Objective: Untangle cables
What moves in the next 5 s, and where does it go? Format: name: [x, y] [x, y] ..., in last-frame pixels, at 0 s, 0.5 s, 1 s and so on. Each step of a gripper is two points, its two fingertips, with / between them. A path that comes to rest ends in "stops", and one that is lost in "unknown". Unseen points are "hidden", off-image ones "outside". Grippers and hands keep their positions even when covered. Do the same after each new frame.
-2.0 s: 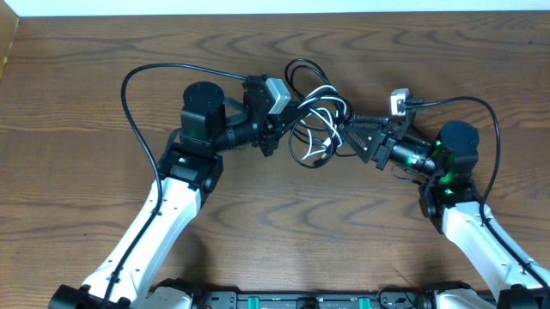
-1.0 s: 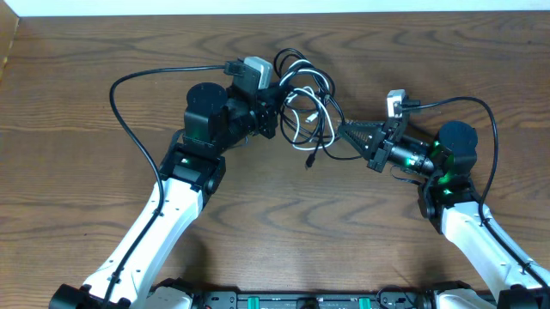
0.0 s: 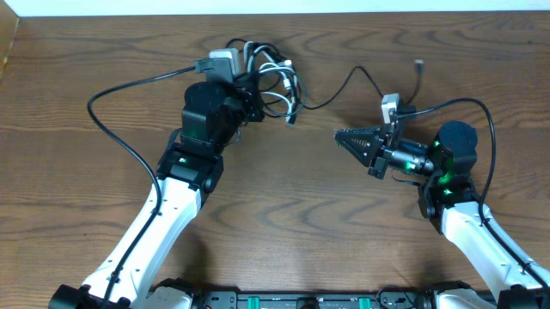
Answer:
black cable: [297, 82] [310, 98] [321, 110] [326, 115] [327, 116] [315, 107] [294, 93] [304, 98] [320, 110] [324, 115] [324, 114]
white cable: [274, 79] [300, 96] [321, 109] [325, 115] [325, 117] [310, 107] [278, 90] [287, 94] [310, 107] [319, 111] [316, 108]
robot's left gripper: [257, 72]/[259, 72] [296, 93]/[297, 94] [305, 101]/[306, 102] [312, 109]/[313, 110] [318, 112]/[318, 114] [297, 87]/[298, 88] [266, 80]/[268, 80] [268, 81]/[269, 81] [296, 98]/[298, 99] [311, 104]/[312, 106] [312, 105]/[313, 107]
robot's right gripper: [337, 137]/[338, 135] [350, 114]/[360, 108] [344, 116]/[357, 109] [345, 116]/[354, 111] [343, 118]/[343, 118] [342, 127]/[342, 127] [342, 127]/[342, 127] [339, 123]/[350, 118] [340, 111]/[351, 111] [335, 114]/[340, 115] [338, 113]/[338, 113]

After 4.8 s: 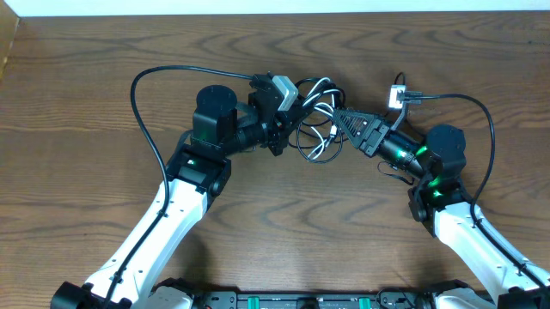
black cable: [327, 118] [321, 110] [320, 105] [310, 98] [316, 97] [321, 107] [327, 114] [328, 115] [318, 104] [313, 100] [305, 98]
white cable: [321, 112] [311, 104] [302, 101] [279, 92] [287, 98] [302, 107] [312, 112] [315, 113] [294, 96] [286, 94] [279, 95]
robot's left gripper: [312, 105]/[313, 107] [303, 97]/[304, 98] [286, 86]/[288, 87] [259, 76]/[260, 77] [272, 86]/[274, 87] [289, 97]/[290, 98] [301, 103]/[302, 105] [303, 104]/[304, 105] [277, 84]/[279, 85] [265, 78]/[267, 79] [259, 76]/[261, 77]
robot's right gripper: [336, 113]/[339, 114] [341, 112]/[341, 112] [362, 113]/[362, 113] [360, 130]/[360, 130] [370, 113]/[375, 117] [354, 126]/[360, 121] [321, 145]/[327, 137] [321, 139]/[321, 139] [320, 144]/[320, 144] [320, 145]/[320, 145] [321, 144]/[331, 148]

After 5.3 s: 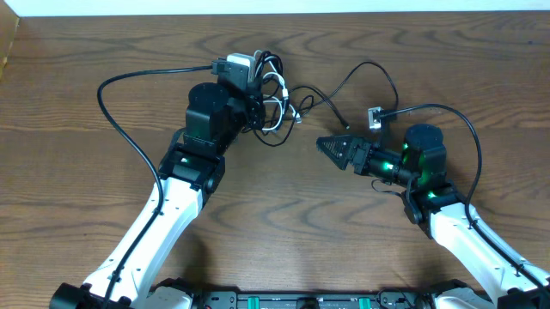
black cable: [301, 97] [321, 111] [323, 118] [326, 111] [333, 105] [346, 101] [339, 94] [304, 82] [278, 78] [259, 80] [268, 91]
white cable: [275, 95] [300, 108] [308, 118] [313, 108] [320, 99] [336, 93] [331, 85] [291, 71] [268, 69] [247, 68] [254, 77]
robot's left gripper: [259, 76]/[260, 77] [291, 94]/[292, 95] [300, 102]/[301, 104] [301, 97]/[302, 98] [303, 86]/[304, 87] [330, 95]/[331, 96] [301, 81]/[302, 83] [242, 59]/[244, 61] [218, 53]/[219, 54] [208, 49]/[209, 51] [221, 55]/[222, 56]
robot's right gripper: [319, 142]/[334, 148] [321, 133]/[335, 129] [324, 131]/[333, 129] [335, 130]/[346, 129] [330, 129]/[345, 127] [341, 117]/[366, 118] [412, 109]/[443, 128] [405, 110]/[434, 127] [388, 121]/[415, 133] [375, 114]/[396, 114] [373, 110]/[387, 107]

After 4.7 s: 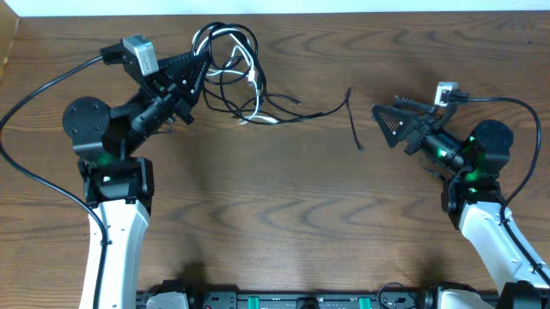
black cable: [252, 83] [279, 96] [302, 104] [325, 112] [330, 115] [329, 117] [327, 123] [331, 127] [334, 127] [337, 125] [342, 123]
white cable: [238, 70] [265, 82] [295, 94] [325, 107] [321, 113] [322, 116] [324, 124] [329, 128] [332, 129] [333, 125] [337, 123]
robot's left gripper: [208, 52]/[209, 53] [246, 62]/[247, 63] [295, 82]/[296, 83] [316, 98]/[317, 100] [307, 97]/[307, 98] [310, 101]/[311, 102] [313, 106]/[313, 108] [324, 115]/[325, 116] [327, 115]/[329, 119] [277, 78]/[297, 103] [289, 96]/[298, 133]
robot's right gripper: [375, 108]/[392, 105] [355, 117]/[369, 112] [344, 119]/[359, 110] [346, 117]/[364, 116] [379, 109]/[393, 109] [365, 119]/[371, 109] [351, 116]/[359, 107] [348, 114]/[356, 105] [348, 111]/[349, 111] [366, 102]/[366, 102] [366, 104]/[366, 104]

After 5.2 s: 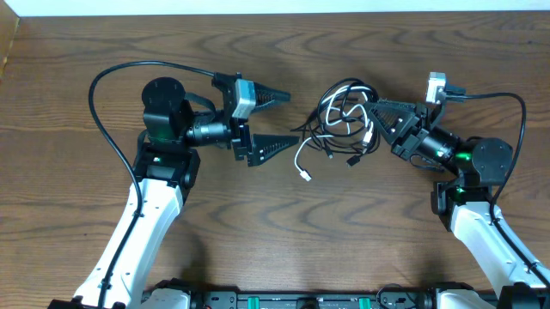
black cable: [344, 122] [339, 130] [338, 130] [332, 134] [327, 129] [324, 125] [327, 128] [328, 130] [328, 130] [326, 129] [320, 132]
white cable: [339, 122] [329, 134] [327, 136] [323, 136] [318, 130] [314, 125] [319, 126] [321, 128] [316, 126] [309, 124] [301, 126]
robot's left gripper: [291, 98]/[298, 140] [298, 98]/[305, 139] [310, 113]/[313, 135] [312, 122]/[312, 124] [307, 111]/[308, 113] [303, 102]/[304, 104] [314, 109]/[315, 111] [314, 109]/[315, 111] [305, 102]/[306, 104] [282, 95]/[283, 97] [292, 100]/[293, 101]
robot's right gripper: [365, 106]/[365, 106] [353, 115]/[353, 115] [351, 117]/[351, 117] [348, 124]/[349, 114] [354, 123]/[355, 109] [346, 126]/[347, 113] [342, 126]/[344, 117] [337, 124]/[337, 123] [355, 115]/[355, 115] [390, 104]/[390, 104] [381, 106]/[381, 105]

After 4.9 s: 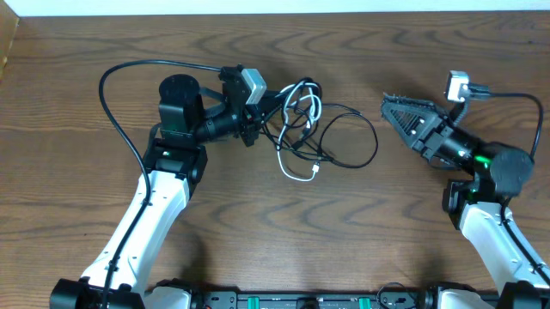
black cable: [318, 130] [327, 140] [327, 142] [327, 142] [321, 137] [316, 131] [316, 129] [318, 130] [319, 132] [325, 138] [328, 140]
white cable: [299, 122] [309, 142] [313, 144] [313, 144] [308, 138] [306, 131] [305, 129] [306, 130] [308, 132] [312, 137] [319, 142]
robot's left gripper: [287, 96]/[288, 98] [302, 119]/[303, 120] [307, 121]/[307, 123] [306, 120]/[307, 122] [304, 111]/[304, 113] [299, 102]/[300, 104] [299, 101]/[299, 103] [301, 106]/[301, 107] [301, 106]/[301, 108] [309, 113]/[309, 115] [320, 120]/[321, 122]
robot's right gripper: [383, 106]/[383, 103] [375, 109]/[377, 106] [355, 120]/[356, 114] [348, 126]/[350, 117] [348, 125]/[350, 117] [336, 138]/[337, 126] [324, 142]/[326, 129] [336, 121]/[341, 112] [341, 116]/[348, 109] [346, 108]/[358, 97] [346, 108]/[358, 98]

